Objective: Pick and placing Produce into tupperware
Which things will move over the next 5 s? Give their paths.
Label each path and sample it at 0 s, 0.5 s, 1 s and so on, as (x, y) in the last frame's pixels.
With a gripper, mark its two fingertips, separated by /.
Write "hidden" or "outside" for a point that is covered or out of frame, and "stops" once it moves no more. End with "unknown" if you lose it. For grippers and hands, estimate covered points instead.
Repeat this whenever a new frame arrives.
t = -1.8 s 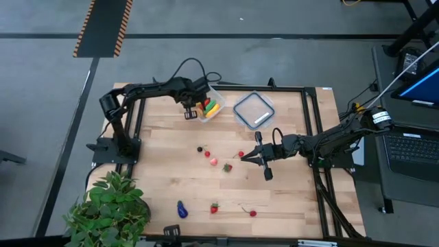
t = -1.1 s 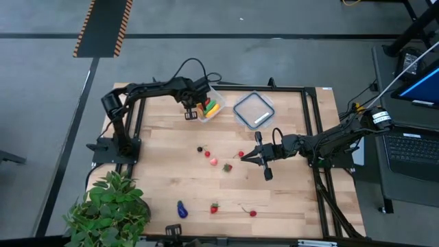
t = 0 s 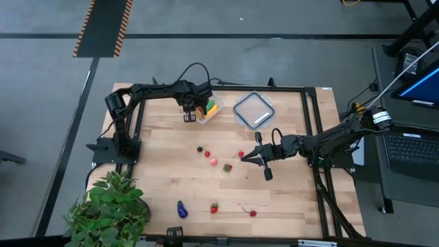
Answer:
robot's left gripper: (190, 105)/(190, 107) (191, 102)/(191, 106) (203, 112)/(203, 114) (195, 142)/(195, 142) (192, 163)/(192, 164) (195, 154)/(194, 157) (196, 145)/(195, 155) (196, 146)/(196, 156) (200, 149)/(200, 158) (203, 148)/(202, 157) (201, 145)/(200, 154)

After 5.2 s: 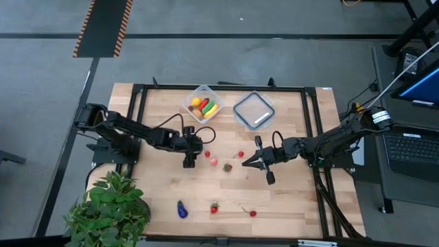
robot's left gripper: (201, 144)/(201, 153) (200, 144)/(201, 153) (199, 145)/(200, 153) (202, 145)/(202, 153) (201, 144)/(202, 152) (200, 148)/(201, 151) (202, 150)/(203, 154) (202, 147)/(202, 151) (203, 153)/(203, 157) (197, 158)/(195, 163) (197, 151)/(197, 155)

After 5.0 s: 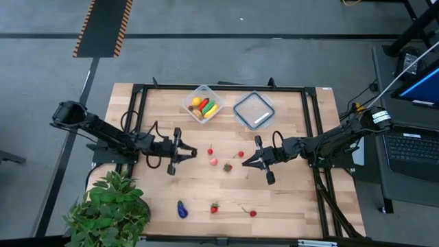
dark cherry: (194, 153) (196, 143) (201, 128) (203, 114) hidden hidden hidden hidden hidden hidden hidden
robot's left gripper: (197, 151)/(197, 155) (198, 140)/(199, 144) (203, 128)/(205, 132) (204, 111)/(206, 115) (204, 103)/(205, 107) (200, 105)/(201, 109) (202, 112)/(202, 115) stops

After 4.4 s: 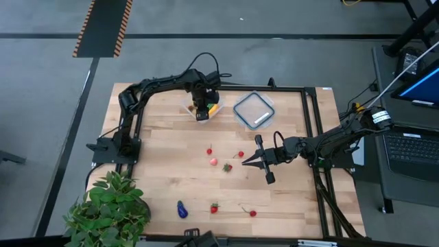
robot's left gripper: (205, 112)/(205, 115) (203, 114)/(203, 117) (202, 115)/(203, 118) (202, 113)/(203, 120) (203, 106)/(205, 113) (199, 112)/(199, 120) (189, 134)/(188, 143) (188, 138)/(187, 146) (186, 147)/(185, 155) (189, 161)/(187, 171) (193, 179)/(189, 189)

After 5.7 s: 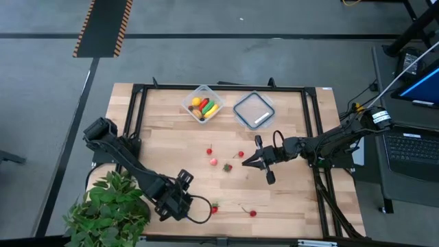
robot's left gripper: (186, 189)/(180, 197) (188, 195)/(182, 203) (187, 205)/(181, 212) (186, 207)/(179, 214) (186, 210)/(179, 217) (184, 209)/(180, 214) (186, 206)/(182, 211) (195, 192)/(192, 197) (206, 168)/(204, 173) (220, 147)/(218, 152) (223, 140)/(222, 144)

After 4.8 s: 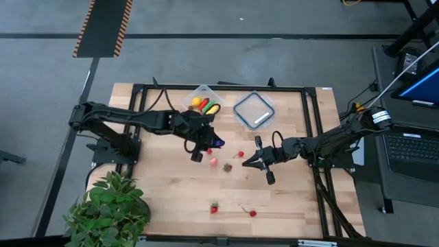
purple eggplant: (217, 143) (217, 139) (217, 134) (214, 123) (209, 112) hidden hidden hidden hidden hidden hidden
robot's left gripper: (222, 142)/(221, 147) (222, 137)/(221, 142) (221, 137)/(220, 142) (220, 122)/(219, 127) (209, 103)/(210, 107) (206, 98)/(207, 101) (210, 96)/(211, 99) (206, 94)/(207, 97) (205, 95)/(207, 98) (203, 94)/(206, 99) (199, 90)/(202, 95)

